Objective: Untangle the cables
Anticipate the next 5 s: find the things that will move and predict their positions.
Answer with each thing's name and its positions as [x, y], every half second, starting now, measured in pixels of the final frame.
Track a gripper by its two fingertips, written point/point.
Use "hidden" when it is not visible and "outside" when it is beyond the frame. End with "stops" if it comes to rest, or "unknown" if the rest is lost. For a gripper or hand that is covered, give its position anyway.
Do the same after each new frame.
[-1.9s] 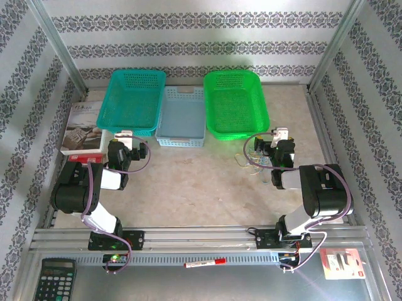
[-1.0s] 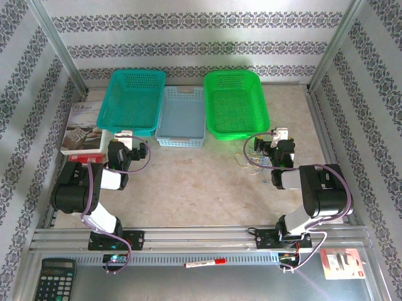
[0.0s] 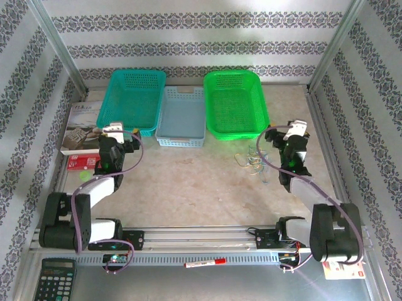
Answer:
green plastic basket: [236, 104] [236, 104] [236, 104] [236, 104] [237, 104] [244, 106] [251, 108] [251, 108] [250, 108] [249, 104] [247, 102]
light blue plastic basket: [182, 117] [182, 117] [182, 117] [182, 115] [184, 108] stops
robot's left gripper: [111, 131]/[134, 130] [139, 122]/[160, 121] [173, 153]/[192, 152] [188, 141]/[206, 140] [192, 137]/[209, 136] [184, 130]/[202, 128] [177, 125]/[196, 122] [174, 123]/[193, 121] [173, 127]/[192, 124] [171, 131]/[190, 128] [170, 131]/[189, 128]
robot's right gripper: [274, 125]/[297, 130] [267, 110]/[283, 117] [243, 140]/[260, 146] [255, 142]/[275, 151] [262, 121]/[283, 130] [261, 112]/[282, 117] [279, 115]/[298, 122] [271, 104]/[291, 114] [240, 137]/[260, 144] [231, 138]/[250, 145] [228, 135]/[246, 139]

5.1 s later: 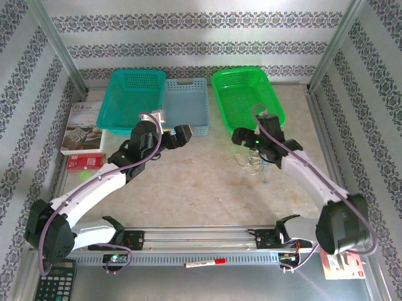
tangled multicoloured cable bundle: [254, 162] [254, 162] [227, 166] [224, 167] [220, 168] stops
thin blue cable: [261, 165] [261, 165] [228, 173] [222, 172] [215, 171] [209, 171] stops
thin yellow cable: [251, 162] [251, 162] hidden hidden hidden [220, 169] [220, 168] [220, 167] stops
robot's left gripper: [170, 131]/[189, 129] [168, 134]/[186, 131] [166, 133]/[185, 130] [165, 138]/[183, 135] [164, 144]/[182, 141] [164, 152]/[181, 147] [174, 170]/[188, 167] [189, 170]/[201, 171] [190, 173]/[199, 175] [190, 178]/[197, 180] [189, 180]/[196, 182]
robot's right gripper: [236, 135]/[255, 141] [251, 149]/[270, 157] [209, 162]/[228, 164] [224, 147]/[244, 152] [216, 157]/[233, 162] [213, 156]/[232, 160] [227, 157]/[248, 160] [224, 156]/[242, 158] [228, 156]/[245, 159] stops

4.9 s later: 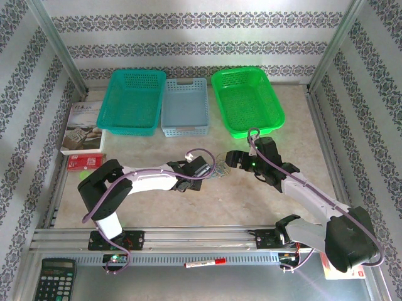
thin blue cable: [211, 171] [211, 171] [211, 169] [209, 168] [207, 157] [207, 135] [188, 112] [169, 88] [168, 86] [178, 98] [188, 110]
robot's left gripper: [189, 179]/[196, 181] [192, 179]/[195, 180] [195, 172]/[195, 172] [193, 155]/[193, 155] [195, 129]/[195, 129] [196, 101]/[196, 101] [179, 71]/[179, 71] [150, 49]/[150, 49] [157, 52]/[157, 52] [176, 61]/[176, 61] [173, 74]/[193, 75]
robot's right gripper: [228, 157]/[244, 160] [228, 157]/[244, 160] [225, 157]/[241, 160] [212, 160]/[226, 161] [215, 171]/[229, 172] [215, 169]/[230, 170] [218, 173]/[233, 175] [219, 169]/[234, 171] [220, 164]/[235, 166] [229, 160]/[244, 164] [233, 162]/[252, 167]

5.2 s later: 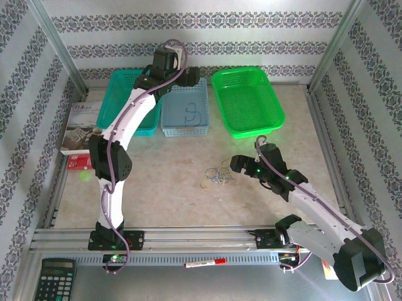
robot's left gripper: [173, 71]/[195, 73] [167, 107]/[187, 105] [161, 134]/[179, 130] [160, 138]/[178, 132] [159, 140]/[176, 134] [162, 139]/[179, 133] [164, 139]/[180, 132] [164, 139]/[180, 133] [164, 139]/[180, 133] [165, 142]/[181, 138] [169, 147]/[185, 145]
robot's right gripper: [234, 161]/[253, 166] [230, 166]/[244, 170] [207, 176]/[220, 178] [212, 169]/[226, 167] [240, 172]/[249, 173] [239, 173]/[246, 174] [234, 172]/[241, 173] [235, 172]/[239, 172] [237, 171]/[237, 171] [231, 150]/[231, 150] [225, 146]/[229, 146]

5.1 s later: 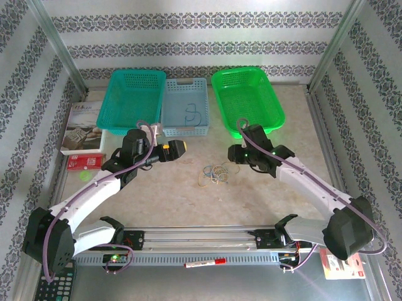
thin yellow cable: [225, 171] [225, 171] [225, 170] [225, 170] [225, 170] [224, 168] [222, 167] [220, 165] [218, 162] [214, 158] [212, 165]
robot's left gripper: [170, 147]/[185, 146] [175, 151]/[191, 151] [178, 153]/[194, 153] [179, 152]/[195, 153] [179, 152]/[196, 152] [179, 150]/[196, 151] [179, 150]/[196, 150] [184, 152]/[201, 154] [188, 154]/[205, 159] [192, 153]/[208, 159] [184, 153]/[201, 158]
robot's right gripper: [231, 153]/[238, 153] [237, 171]/[246, 171] [237, 171]/[245, 172] [239, 171]/[245, 171] [236, 166]/[244, 167] [241, 167]/[241, 168] [236, 161]/[236, 161] [228, 153]/[228, 153] [219, 138]/[220, 138] [214, 130]/[214, 130] [217, 152]/[227, 153]

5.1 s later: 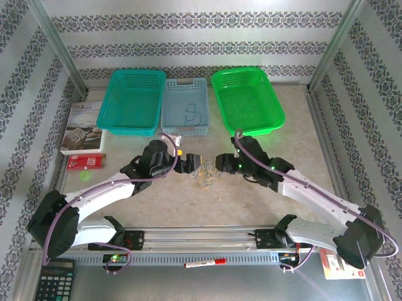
tangled multicoloured cable bundle: [207, 173] [205, 173] [206, 173] [212, 180] [221, 192] stops
thin yellow cable: [212, 167] [209, 170] [211, 167] [212, 154] [214, 134] [231, 118] [246, 112] [249, 119] [253, 126] stops
robot's left gripper: [183, 153]/[200, 157] [181, 153]/[199, 158] [181, 153]/[199, 158] [180, 155]/[198, 161] [186, 154]/[202, 163] [180, 149]/[197, 156] [177, 147]/[195, 154] [179, 142]/[198, 148] [179, 142]/[197, 148] [178, 143]/[196, 147] [178, 147]/[196, 150]
robot's right gripper: [218, 161]/[229, 161] [216, 171]/[225, 173] [216, 173]/[216, 173] [214, 135]/[214, 135] [213, 125]/[213, 125] [236, 98]/[236, 98] [256, 94]/[256, 94] [251, 117]/[252, 117] [256, 124]/[257, 124] [250, 98]/[258, 102] [232, 124]/[240, 126]

